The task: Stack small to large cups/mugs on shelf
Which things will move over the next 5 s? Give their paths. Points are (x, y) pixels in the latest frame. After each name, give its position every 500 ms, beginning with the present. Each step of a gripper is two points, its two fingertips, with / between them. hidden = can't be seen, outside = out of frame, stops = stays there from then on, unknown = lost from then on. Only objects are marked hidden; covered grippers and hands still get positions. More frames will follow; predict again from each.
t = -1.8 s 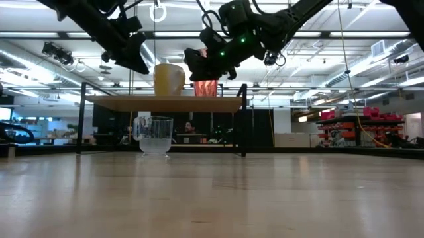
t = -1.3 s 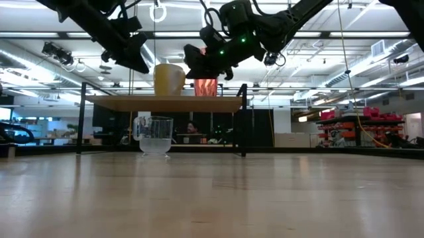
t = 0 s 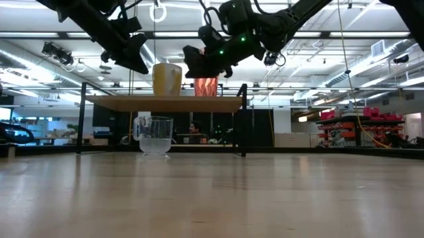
robot's left gripper: (146, 72)/(148, 72) (146, 72)/(148, 71) (147, 71)/(149, 71) (147, 71)/(149, 71) (146, 73)/(148, 73) (145, 74)/(147, 73) (154, 51)/(156, 51) (176, 37)/(178, 36) (182, 64)/(184, 63) (186, 68)/(187, 67) (190, 66)/(191, 65)
robot's right gripper: (187, 76)/(187, 76) (185, 75)/(185, 75) (184, 74)/(184, 74) (182, 77)/(182, 77) (165, 81)/(165, 81) (172, 79)/(172, 79) (199, 46)/(199, 47) (223, 46)/(223, 46) (236, 61)/(237, 61) stops

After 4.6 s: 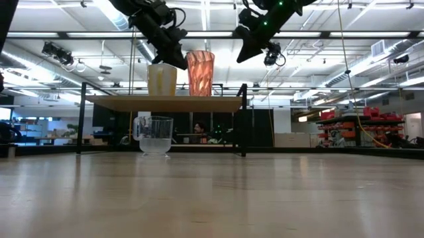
robot's left gripper: (186, 68)/(187, 67) (191, 66)/(192, 65) (192, 65)/(192, 64) (189, 68)/(190, 67) (174, 51)/(175, 50) (139, 37)/(141, 35) (116, 68)/(117, 67) (119, 100)/(120, 98) (132, 103)/(134, 100) (139, 109)/(141, 107) (143, 115)/(145, 113)
robot's right gripper: (237, 62)/(237, 62) (237, 62)/(237, 62) (237, 62)/(237, 62) (237, 62)/(237, 62) (238, 64)/(238, 64) (247, 61)/(248, 61) (280, 72)/(280, 72) (318, 105)/(319, 105) (267, 118)/(269, 120) (215, 125)/(218, 126) (183, 134)/(187, 134)

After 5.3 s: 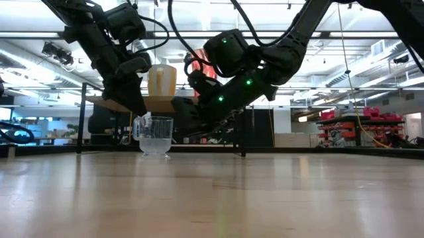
clear footed mug: (154, 136) (150, 137) (146, 137) (146, 137) (146, 137) (145, 136) (141, 134) (138, 134) (139, 139) stops
robot's left gripper: (143, 115)/(145, 113) (140, 117)/(142, 115) (134, 119)/(137, 118) (134, 119)/(137, 118) (134, 119)/(137, 118) (134, 119)/(136, 118) (136, 118)/(136, 118) (134, 120)/(136, 118) (136, 129)/(138, 127) (133, 127)/(135, 124) (131, 128)/(133, 126)
robot's right gripper: (178, 134)/(182, 134) (171, 124)/(175, 125) (168, 124)/(173, 124) (166, 124)/(170, 125) (165, 124)/(169, 125) (162, 120)/(166, 121) (163, 123)/(167, 124) (170, 129)/(175, 129) (169, 129)/(173, 129) (179, 97)/(182, 97) (212, 93)/(212, 93)

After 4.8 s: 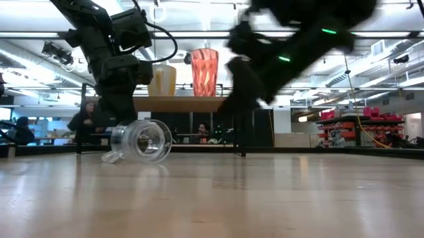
clear footed mug: (139, 141) (139, 141) (137, 140) (134, 141) (132, 141) (134, 140) (139, 138) (144, 135) (166, 137) (179, 139) (184, 140)
robot's left gripper: (133, 127)/(134, 125) (118, 134)/(119, 133) (122, 133)/(123, 131) (124, 130)/(124, 127) (125, 130)/(125, 127) (126, 129)/(126, 126) (128, 127)/(129, 124) (133, 120)/(133, 116) (143, 114)/(143, 109) (144, 117)/(144, 113) (144, 134)/(144, 131)
robot's right gripper: (214, 118)/(215, 118) (178, 97)/(178, 97) (162, 119)/(162, 119) (160, 109)/(160, 109) (151, 93)/(151, 93) (146, 101)/(146, 101) (137, 128)/(137, 128) (145, 131)/(145, 131) (154, 129)/(154, 129) (192, 112)/(192, 112) (211, 116)/(211, 116)

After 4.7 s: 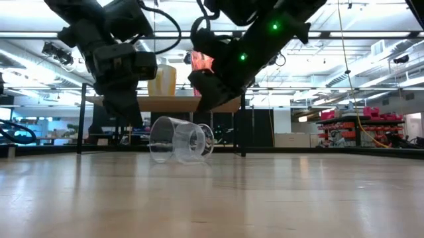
clear footed mug: (181, 140) (186, 140) (191, 140) (194, 136) (196, 131) (192, 129) (185, 134) stops
robot's left gripper: (139, 127)/(139, 124) (150, 136)/(150, 133) (164, 128)/(164, 125) (172, 122)/(172, 119) (179, 116)/(180, 112) (181, 113)/(182, 109) (188, 101)/(188, 96) (183, 100)/(183, 96) (162, 100)/(162, 97) (150, 110)/(150, 108) (143, 115)/(143, 113)
robot's right gripper: (200, 111)/(200, 111) (209, 118)/(209, 118) (206, 121)/(206, 121) (216, 134)/(216, 134) (216, 137)/(216, 137) (213, 150)/(213, 150) (210, 147)/(210, 147) (215, 151)/(215, 151) (219, 143)/(220, 143) (227, 149)/(228, 149) (216, 144)/(217, 144)

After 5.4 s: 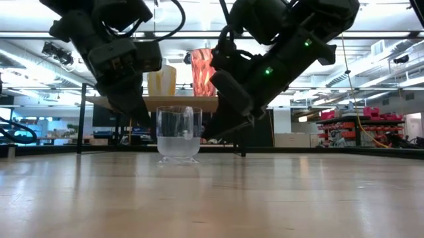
clear footed mug: (180, 135) (178, 135) (162, 133) (145, 131) (145, 134) (145, 134) (143, 134) (139, 134) (138, 134) (136, 134) (119, 126)
robot's left gripper: (149, 127)/(149, 125) (148, 122)/(149, 118) (150, 107)/(151, 103) (143, 113)/(144, 109) (146, 94)/(147, 89) (124, 109)/(126, 107) (129, 108)/(132, 105) (130, 114)/(133, 111) (132, 118)/(134, 116) (137, 118)/(137, 118) (124, 110)/(124, 110)
robot's right gripper: (206, 137)/(207, 137) (204, 135)/(205, 135) (193, 136)/(195, 136) (192, 136)/(194, 136) (192, 136)/(193, 136) (192, 136)/(194, 136) (192, 136)/(194, 136) (191, 134)/(192, 134) (189, 132)/(190, 132) (189, 132)/(190, 132) (193, 137)/(194, 137)

